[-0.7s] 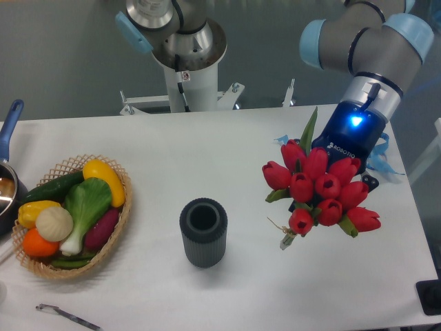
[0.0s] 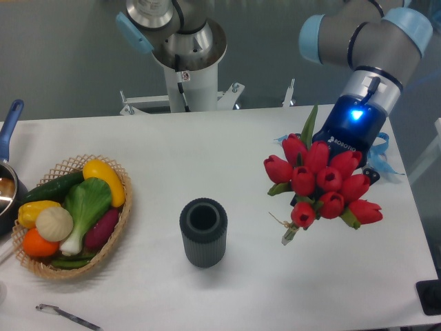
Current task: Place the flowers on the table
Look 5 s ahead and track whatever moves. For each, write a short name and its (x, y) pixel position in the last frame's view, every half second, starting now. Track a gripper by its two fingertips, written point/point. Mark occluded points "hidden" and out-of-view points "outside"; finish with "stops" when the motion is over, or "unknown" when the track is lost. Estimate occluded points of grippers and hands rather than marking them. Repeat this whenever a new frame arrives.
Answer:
red tulip bouquet: (320, 185) (329, 190) (334, 199) (327, 220) (318, 238) (307, 247) (302, 254) (299, 263) (302, 270) stops
gripper: (316, 218)/(292, 204) (331, 212)/(307, 201) (344, 213)/(320, 205) (340, 227)/(321, 219) (342, 231)/(325, 222) (324, 242)/(310, 232) (317, 249)/(304, 239) (315, 258)/(300, 247) (333, 271)/(298, 247) (374, 260)/(331, 240) (395, 219)/(349, 198)

